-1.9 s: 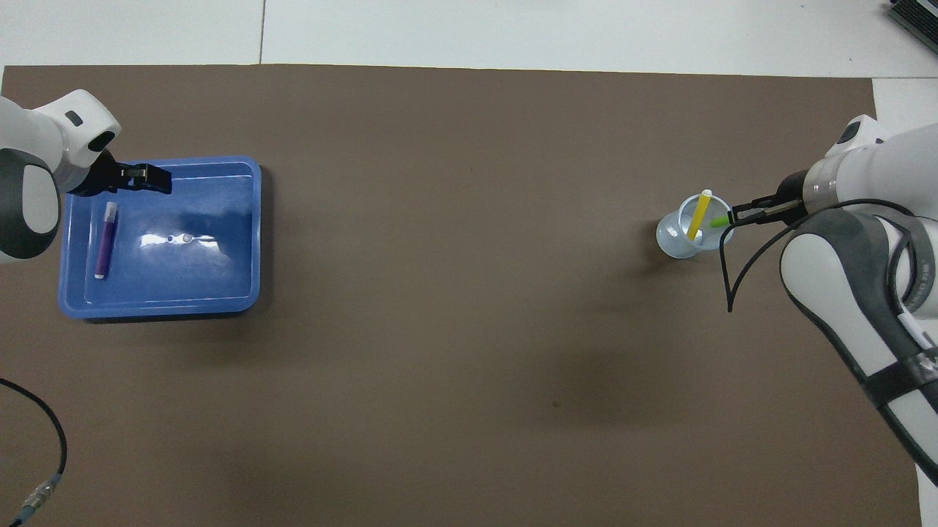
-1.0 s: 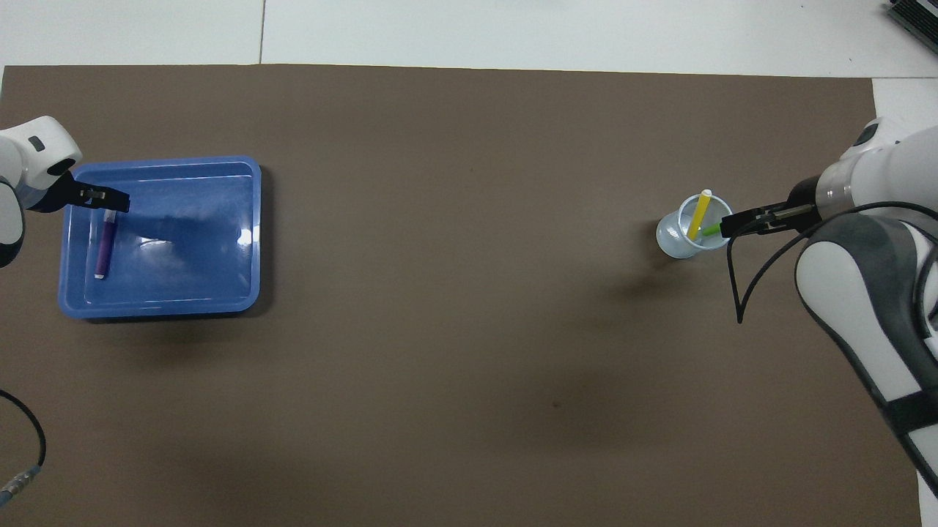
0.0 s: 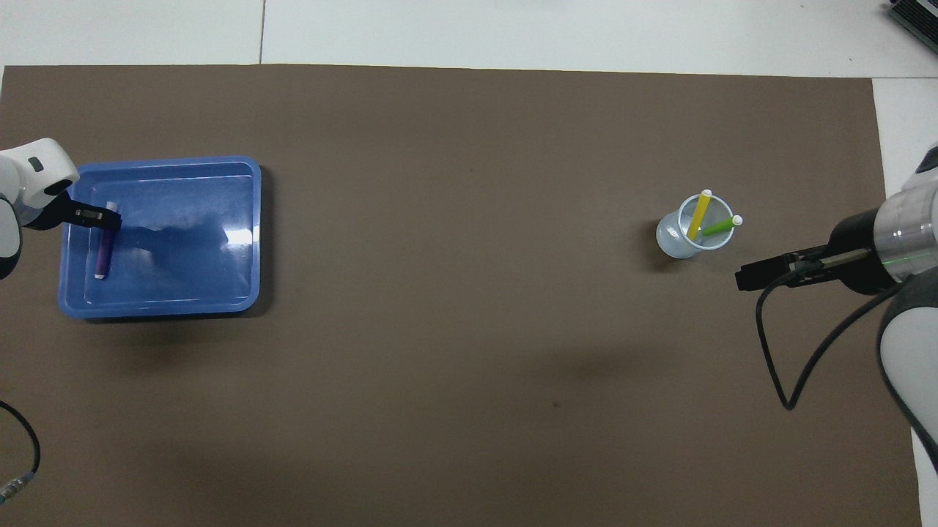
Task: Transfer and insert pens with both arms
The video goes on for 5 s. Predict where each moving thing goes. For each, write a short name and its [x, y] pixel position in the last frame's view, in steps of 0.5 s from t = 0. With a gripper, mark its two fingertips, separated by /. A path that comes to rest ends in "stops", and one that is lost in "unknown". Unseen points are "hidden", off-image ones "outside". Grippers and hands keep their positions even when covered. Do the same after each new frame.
purple pen: [106, 240] [106, 240] [106, 240] [106, 240] [110, 240] [149, 236] [202, 245] [268, 239] [345, 228] [413, 233] [479, 247]
robot's left gripper: [114, 224]/[77, 218] [121, 231]/[89, 226] [115, 237]/[87, 233] [109, 235]/[100, 234] [123, 233]/[114, 232] [164, 230]/[156, 232] [201, 244]/[193, 250] [273, 233]/[267, 241] [353, 221]/[349, 231] [423, 226]/[421, 236] [484, 236]/[484, 247]
robot's right gripper: [808, 270]/[740, 281] [798, 273]/[731, 286] [796, 280]/[729, 293] [788, 282]/[721, 296] [788, 286]/[720, 295] [785, 285]/[717, 291] [784, 285]/[716, 290] [784, 286]/[716, 290] [781, 287]/[713, 291] [704, 287]/[648, 282] [612, 271]/[559, 255]

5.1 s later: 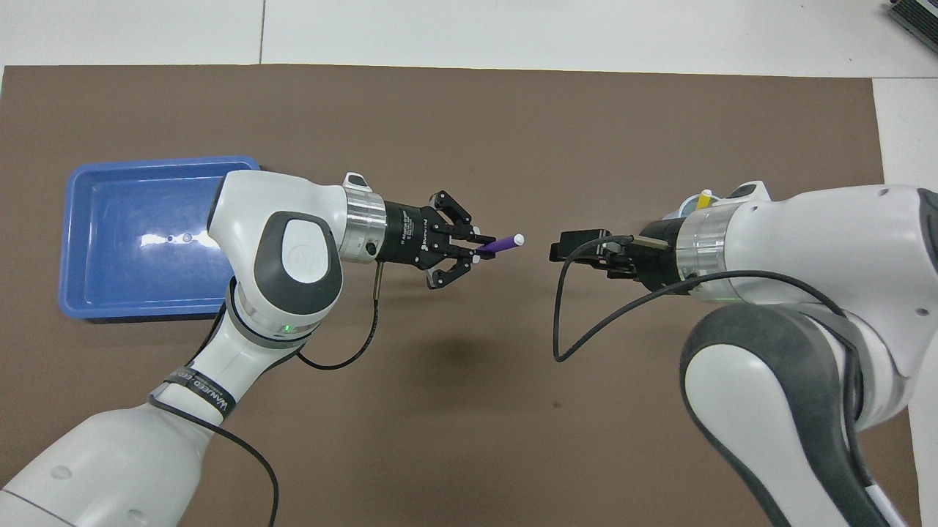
purple pen: [488, 249] [524, 260] [533, 261] [537, 261] [539, 261] [539, 260] [539, 259] [539, 258] [539, 255] [539, 254] [571, 252]
robot's left gripper: [492, 241]/[492, 251] [516, 256]/[516, 266] [525, 254]/[525, 265] [526, 253]/[527, 264] [529, 255]/[529, 266] [528, 254]/[529, 265] [527, 254]/[528, 264] [527, 254]/[528, 264] [528, 247]/[529, 264] [525, 220]/[529, 281] [494, 220]/[484, 282]
robot's right gripper: [607, 269]/[554, 253] [579, 262]/[529, 246] [566, 262]/[530, 250] [559, 261]/[532, 252] [553, 260]/[534, 254] [552, 259]/[537, 255] [550, 258]/[541, 255] [550, 258]/[541, 255] [551, 255]/[541, 252] [554, 253]/[544, 250] [593, 251]/[583, 249]

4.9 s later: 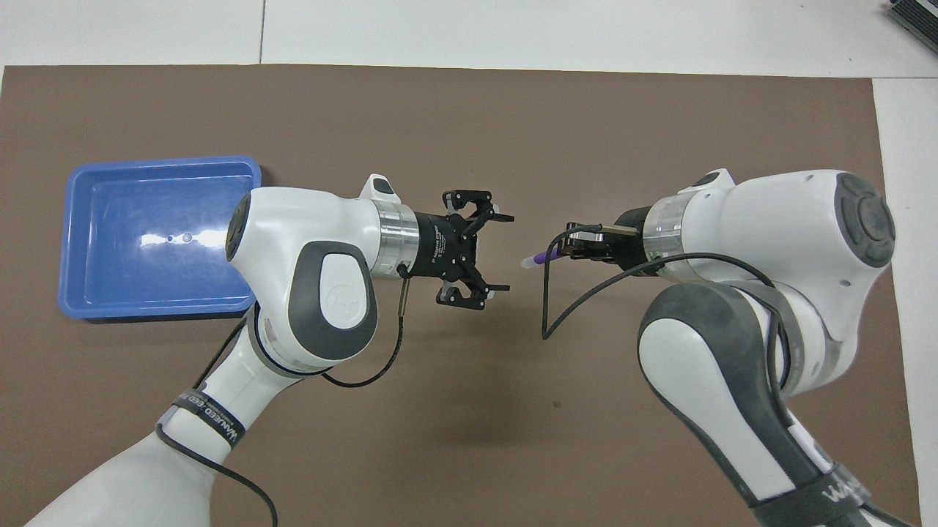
purple pen: [557, 253] [650, 243] [742, 233] [737, 219] [727, 214] [717, 215] [706, 219] [700, 224] [700, 231] [707, 236] [711, 236]
robot's left gripper: [501, 220]/[494, 283] [456, 209]/[430, 266] [412, 201]/[374, 251] [363, 193]/[321, 237] [300, 192]/[253, 231] [224, 204]/[159, 226] [155, 211]/[83, 226] [101, 230]/[23, 226] [88, 246]/[8, 234] [82, 249]/[1, 236] [95, 254]/[13, 247]
robot's right gripper: [582, 251]/[572, 249] [677, 246]/[665, 246] [756, 230]/[744, 232] [753, 212]/[741, 215] [741, 208]/[730, 211] [728, 209]/[717, 211] [720, 213]/[710, 216] [713, 218]/[703, 220] [728, 216]/[690, 223] [742, 219]/[687, 226] [779, 244]/[716, 252]

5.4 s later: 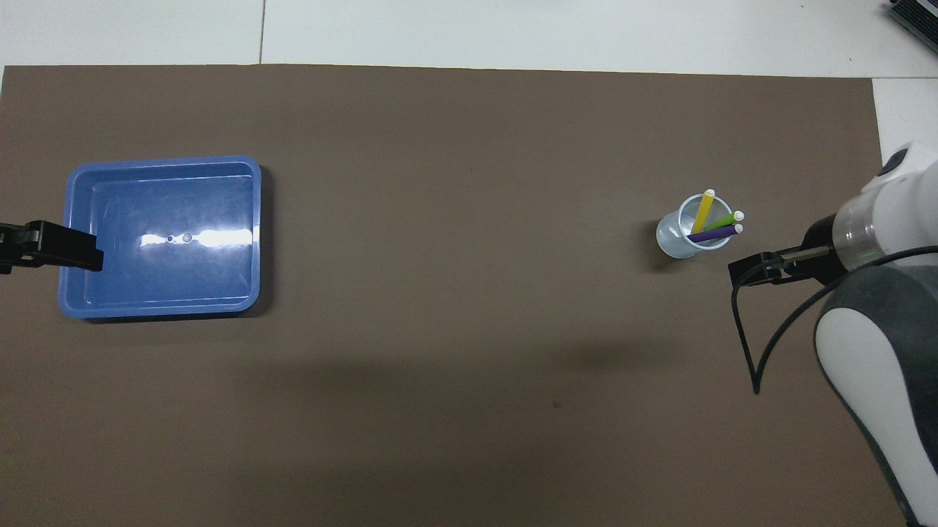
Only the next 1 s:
robot's right gripper: [808, 271]/[738, 280] [835, 311]/[758, 319] [830, 321]/[753, 328]

